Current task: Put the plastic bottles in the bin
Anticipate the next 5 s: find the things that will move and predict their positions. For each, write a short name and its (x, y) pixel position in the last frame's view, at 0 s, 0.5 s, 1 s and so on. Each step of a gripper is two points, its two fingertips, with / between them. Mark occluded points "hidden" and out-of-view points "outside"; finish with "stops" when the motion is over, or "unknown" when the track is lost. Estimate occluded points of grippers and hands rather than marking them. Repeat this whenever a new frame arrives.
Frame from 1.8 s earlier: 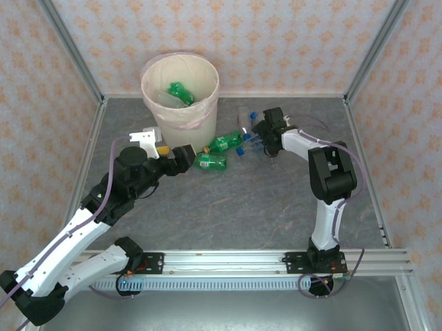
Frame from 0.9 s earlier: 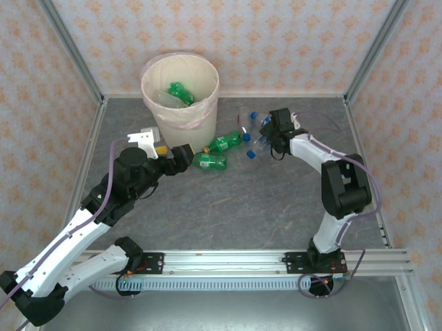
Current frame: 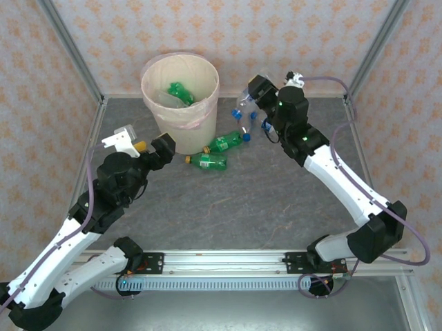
clear bottle with blue cap: (249, 96) (218, 76) (203, 72) (187, 68) (192, 87) (196, 98) stops
robot's left gripper: (145, 142)/(168, 134) (144, 141)/(167, 133) (142, 143)/(165, 135) (140, 142)/(163, 134) (140, 142)/(163, 134) (140, 142)/(163, 134) (141, 142)/(165, 135) (160, 140)/(183, 136) (181, 145)/(204, 144) (189, 148)/(212, 148) (187, 147)/(210, 146)
robot's right gripper: (256, 79)/(266, 87) (219, 61)/(232, 66) (188, 49)/(202, 53) (180, 54)/(194, 57) (173, 54)/(199, 58) (172, 55)/(198, 59) (183, 51)/(210, 56) (227, 68)/(252, 76) (273, 89)/(295, 101) (266, 97)/(287, 107) (258, 103)/(278, 110)

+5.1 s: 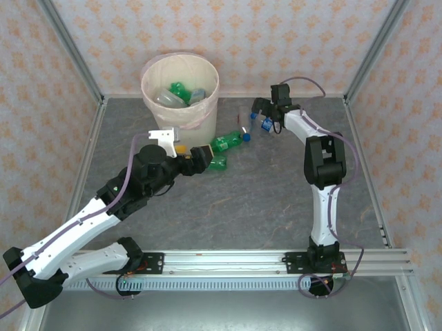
clear bottle with blue label: (267, 124) (266, 123) (266, 122) (266, 122) (268, 122) (266, 104) (246, 84) (216, 69) (200, 70) (193, 83) (187, 94)
robot's left gripper: (185, 147)/(209, 146) (183, 146)/(207, 146) (182, 147)/(205, 147) (182, 147)/(205, 147) (182, 147)/(205, 147) (176, 144)/(200, 143) (157, 148)/(184, 146) (134, 149)/(161, 143) (123, 146)/(151, 139) stops
robot's right gripper: (257, 107)/(277, 113) (256, 119)/(275, 125) (260, 121)/(277, 127) (261, 122)/(274, 128) (262, 124)/(273, 128) (265, 105)/(276, 110) (239, 82)/(252, 85) (209, 65)/(224, 66) (181, 59)/(196, 59) (176, 63)/(191, 62) (170, 63)/(197, 62)

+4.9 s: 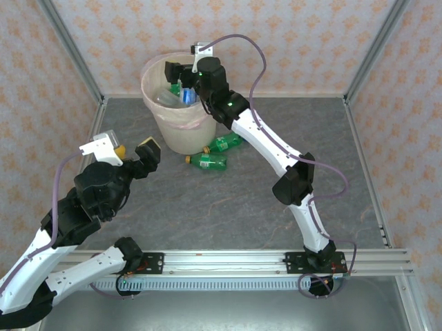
clear bottle with red and blue label: hidden (244, 123) (244, 123) (244, 123) (244, 123) (244, 123) (244, 123) (244, 123) (247, 122) (254, 108) (253, 86)
robot's left gripper: (124, 146)/(152, 139) (125, 146)/(153, 139) (138, 151)/(165, 146) (160, 157)/(184, 153) (174, 155)/(198, 153) (178, 148)/(202, 146) (178, 148)/(202, 146) (177, 148)/(201, 146) (176, 148)/(200, 146) (173, 147)/(197, 144) (146, 140)/(172, 133)
robot's right gripper: (170, 63)/(197, 62) (170, 63)/(198, 62) (187, 64)/(215, 64) (226, 82)/(254, 86) (250, 91)/(271, 98) (240, 102)/(257, 107) (237, 114)/(254, 118) (239, 121)/(252, 124) (242, 122)/(253, 124) (251, 107)/(262, 109) (254, 79)/(266, 83)

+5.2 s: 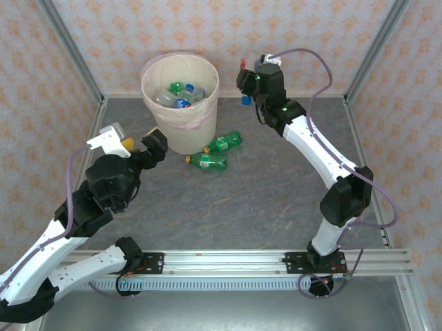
clear bottle with red and blue label: (249, 79) (220, 48) (186, 57) (178, 57) (171, 93) (175, 96) stops
robot's left gripper: (132, 139)/(158, 129) (113, 141)/(139, 128) (110, 143)/(135, 131) (109, 144)/(134, 133) (110, 145)/(135, 133) (115, 145)/(141, 135) (137, 151)/(162, 145) (153, 166)/(175, 162) (153, 173)/(174, 166) stops
robot's right gripper: (244, 73)/(256, 77) (214, 44)/(226, 48) (181, 54)/(193, 58) (173, 54)/(183, 58) (165, 52)/(187, 60) (167, 53)/(190, 60) (190, 65)/(215, 71) (219, 111)/(244, 115) (217, 139)/(241, 139) (210, 157)/(230, 155) (202, 155)/(221, 151)

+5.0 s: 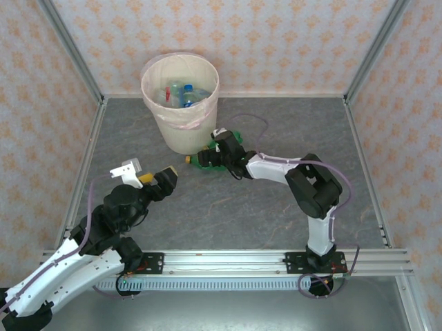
clear bottle with red and blue label: (175, 96) (175, 96) (175, 96) (175, 96) (175, 96) (175, 96) (175, 96) (175, 96) (175, 96) (170, 99) (166, 101)
green bottle with yellow cap: (208, 161) (205, 163) (202, 165) (199, 168) (205, 164) (217, 144) (217, 105) (200, 71) (193, 63) (192, 82) (194, 97)
robot's left gripper: (152, 174)/(172, 168) (152, 174)/(173, 168) (151, 174)/(172, 168) (150, 174)/(171, 168) (149, 175)/(170, 169) (152, 163)/(175, 157) (153, 136)/(177, 132) (144, 127)/(170, 122) (138, 128)/(165, 124) (136, 129)/(163, 124) (142, 129)/(169, 124)
robot's right gripper: (202, 155)/(221, 151) (203, 166)/(220, 161) (199, 175)/(215, 169) (194, 176)/(207, 171) (201, 176)/(213, 172) (212, 156)/(225, 152) (209, 115)/(224, 112) (188, 81)/(204, 80) (184, 72)/(200, 71) (178, 74)/(206, 73) (194, 79)/(222, 79)

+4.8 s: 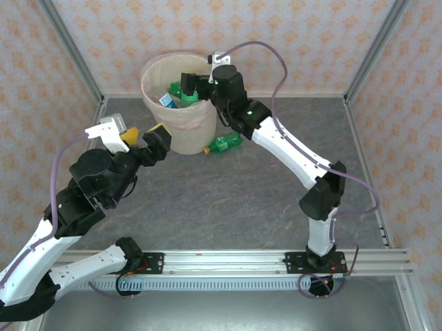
green bottle with yellow cap: (224, 143) (224, 143) (224, 143) (224, 142) (224, 142) (224, 143) (223, 144) (226, 141) (235, 126) (236, 105) (220, 86)
robot's left gripper: (138, 129)/(165, 124) (151, 129)/(178, 126) (167, 132)/(194, 130) (170, 133)/(196, 133) (167, 133)/(192, 133) (165, 134)/(191, 134) (165, 134)/(191, 134) (164, 134)/(190, 134) (153, 132)/(180, 130) (143, 131)/(169, 125) (141, 131)/(167, 124)
robot's right gripper: (186, 75)/(214, 75) (216, 89)/(243, 93) (238, 106)/(256, 118) (232, 122)/(244, 135) (226, 129)/(237, 142) (220, 134)/(232, 145) (218, 137)/(231, 148) (220, 141)/(231, 149) (230, 122)/(241, 131) (237, 94)/(248, 103) (214, 66)/(224, 76)

